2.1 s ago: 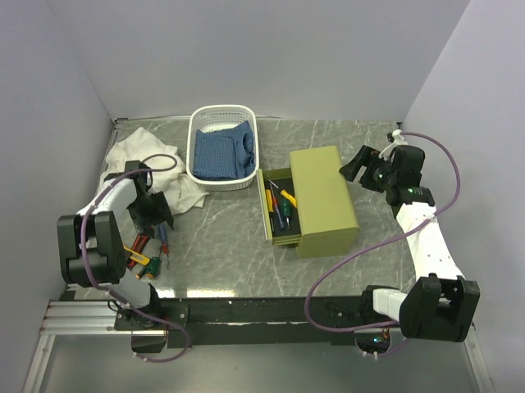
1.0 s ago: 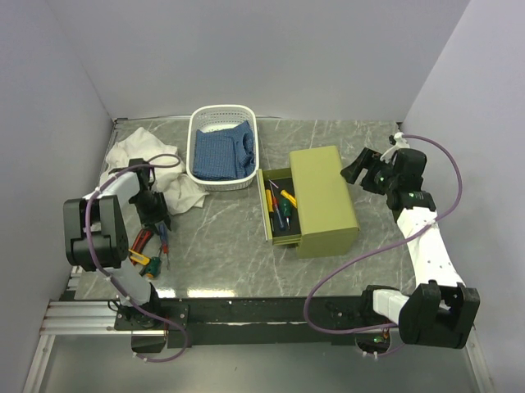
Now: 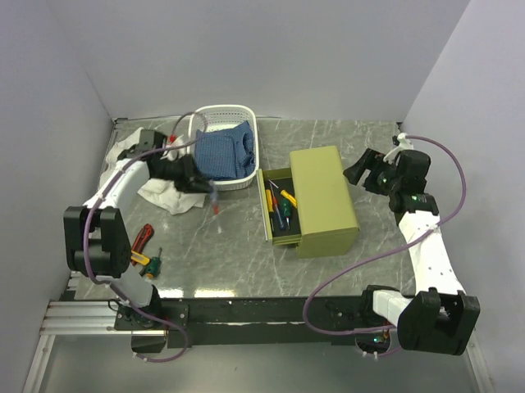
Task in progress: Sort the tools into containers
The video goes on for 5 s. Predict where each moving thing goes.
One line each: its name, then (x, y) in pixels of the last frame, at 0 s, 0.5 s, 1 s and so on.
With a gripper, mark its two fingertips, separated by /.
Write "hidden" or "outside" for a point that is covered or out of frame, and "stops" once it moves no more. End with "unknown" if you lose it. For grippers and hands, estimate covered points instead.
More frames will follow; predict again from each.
blue and red screwdriver: (215, 205) (262, 184) (276, 199) stops
stubby green screwdriver: (153, 265) (153, 265) (153, 265) (153, 265) (153, 265) (153, 266) (152, 264) (172, 236) (189, 220) (199, 223) (216, 233)
orange and black pliers: (133, 277) (133, 277) (133, 277) (133, 277) (133, 277) (133, 277) hidden hidden (179, 230) (185, 234) (185, 234)
yellow utility knife: (133, 254) (133, 254) hidden (133, 254) (133, 254) (133, 254) (133, 253) (135, 240) (137, 232) hidden (137, 232)
red and black utility knife: (139, 246) (139, 246) hidden (139, 246) (139, 246) (139, 246) hidden hidden (144, 235) stops
robot's left gripper: (211, 191)/(213, 189) (261, 168)/(262, 167) (264, 169)/(273, 163) (154, 204)/(171, 212) (145, 240)/(158, 247) (144, 255)/(157, 262) (148, 262)/(157, 266) (174, 209)/(181, 213) (196, 217)/(201, 219) (199, 222)/(210, 226) (197, 219)/(209, 227)
robot's right gripper: (345, 171)/(365, 178) (348, 166)/(373, 168) (348, 166)/(373, 169) (346, 172)/(370, 174) (345, 168)/(369, 170) (344, 167)/(369, 168) (345, 167)/(369, 168) (347, 170)/(373, 168) (350, 175)/(376, 172) (350, 181)/(376, 176) (350, 186)/(376, 181)

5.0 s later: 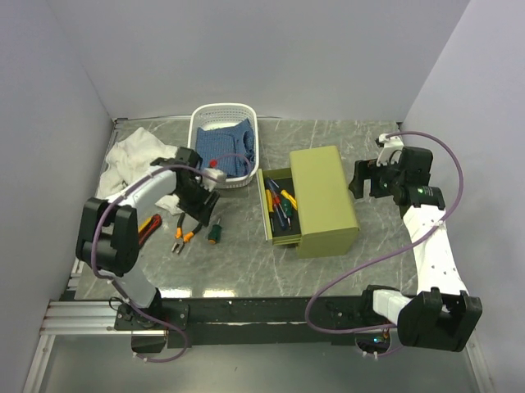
stubby green screwdriver: (215, 233) (222, 231) (231, 221) (262, 196) (284, 194) (293, 213) (296, 215) hidden hidden hidden hidden
green upper drawer: (285, 205) (285, 205) (285, 205) (285, 205) (285, 205) (285, 205) (287, 205) (302, 203) (314, 201) stops
robot's left gripper: (196, 217)/(208, 225) (217, 229)/(230, 236) (224, 230)/(231, 233) (265, 177)/(272, 177) (278, 199)/(288, 199) (245, 183)/(245, 183) (254, 209)/(254, 209) (277, 204)/(277, 204) (286, 204)/(286, 204) (296, 196)/(296, 196) (261, 196)/(267, 196)
robot's right gripper: (350, 186)/(376, 181) (350, 187)/(376, 182) (352, 192)/(378, 186) (352, 191)/(378, 186) (351, 190)/(377, 184) (362, 178)/(382, 177) (364, 193)/(364, 193) (352, 209)/(352, 209) (351, 208)/(351, 208) (352, 209)/(352, 209) (371, 193)/(371, 193)

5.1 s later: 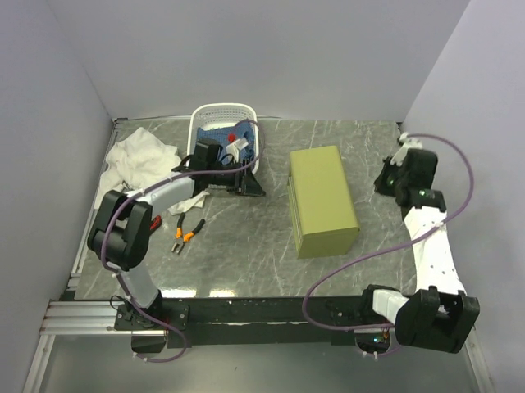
orange and black pliers: (185, 234) (185, 234) (185, 234) (185, 234) (185, 234) (185, 234) (185, 234) (185, 234) (185, 234) (209, 216) (259, 193)
green second drawer: (315, 213) (315, 213) (315, 213) (315, 213) (317, 213) (293, 215) (286, 217) stops
robot's left gripper: (260, 195)/(266, 194) (277, 202)/(281, 198) (292, 208)/(296, 204) (296, 209)/(297, 207) (299, 210)/(300, 208) (271, 213)/(273, 212) (246, 226)/(250, 226) (209, 216)/(219, 222) (192, 229)/(202, 235) (216, 215)/(216, 215) (265, 177)/(265, 177)
robot's right gripper: (375, 182)/(375, 182) (371, 173)/(371, 173) (367, 179)/(367, 179) (363, 181)/(363, 181) (361, 184)/(361, 184) (360, 180)/(360, 180) (360, 179)/(360, 179) (359, 179)/(359, 179) (358, 183)/(358, 183) (360, 185)/(360, 185) (365, 187)/(365, 187)

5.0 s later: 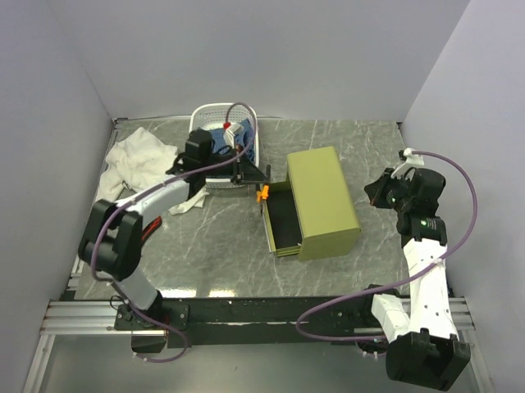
orange and black pliers: (263, 192) (278, 204) (283, 215) stops
yellow utility knife: hidden hidden hidden (137, 232) (137, 232) (137, 232) (143, 227) (178, 192) (259, 190) (274, 205) (272, 205)
robot's left gripper: (269, 180)/(269, 180) (282, 188)/(282, 188) (276, 188)/(282, 185) (172, 181)/(187, 185) (127, 211)/(142, 218) (137, 219)/(150, 224) (147, 219)/(148, 219) (195, 185)/(196, 185) (264, 176)/(264, 176) (271, 189)/(282, 182) (197, 177)/(216, 181)
robot's right gripper: (366, 187)/(366, 187) (371, 188)/(371, 188) (372, 188)/(372, 188) (372, 183)/(373, 183) (366, 181)/(378, 183) (366, 182)/(379, 185) (368, 182)/(381, 185) (370, 182)/(383, 185) (371, 181)/(385, 184) stops

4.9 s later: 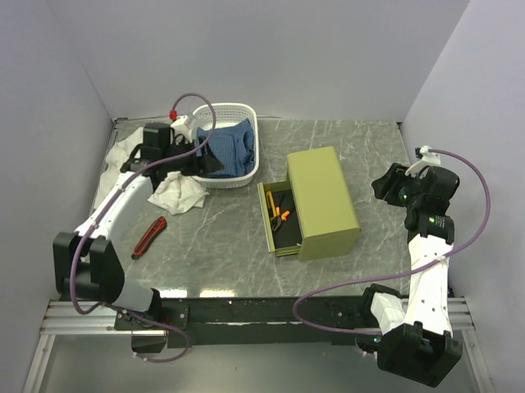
yellow utility knife: (272, 205) (272, 205) (272, 205) (272, 205) (272, 205) (272, 205) (272, 205) (274, 205) (283, 205) hidden hidden
red and black utility knife: (149, 237) (149, 237) (151, 237) (205, 208) (270, 194) (284, 203) (281, 207) (283, 207) (291, 204) hidden hidden
green second drawer: (285, 217) (285, 217) (285, 217) (285, 217) (285, 217) (285, 217) (285, 217) (287, 217) (297, 215) (313, 212) (318, 212)
robot's left gripper: (208, 168)/(225, 167) (155, 213)/(174, 225) (152, 230)/(162, 235) (216, 198)/(221, 200) (271, 189)/(275, 186) (279, 196)/(288, 189) (234, 182)/(249, 180) (244, 214)/(244, 214) (273, 218)/(273, 218) (291, 217)/(292, 217) (296, 225)/(297, 225)
robot's right gripper: (374, 182)/(388, 185) (373, 181)/(387, 185) (373, 181)/(387, 185) (373, 182)/(387, 185) (373, 182)/(387, 185) (375, 184)/(390, 187) (376, 185)/(391, 188) (371, 199)/(371, 199) (360, 215)/(360, 215) stops

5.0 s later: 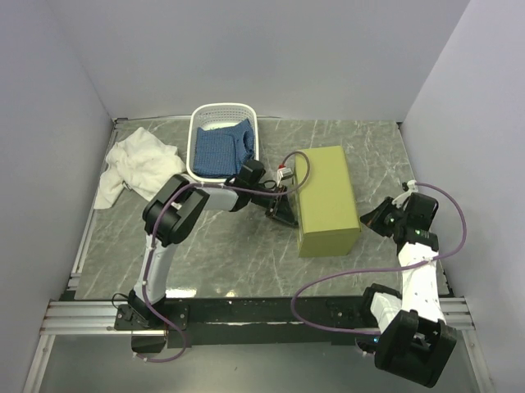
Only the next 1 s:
robot's left gripper: (296, 225)/(297, 224) (251, 202)/(261, 204) (173, 156)/(199, 166)
robot's right gripper: (361, 218)/(361, 218) (364, 214)/(367, 215) (382, 175)/(409, 183)

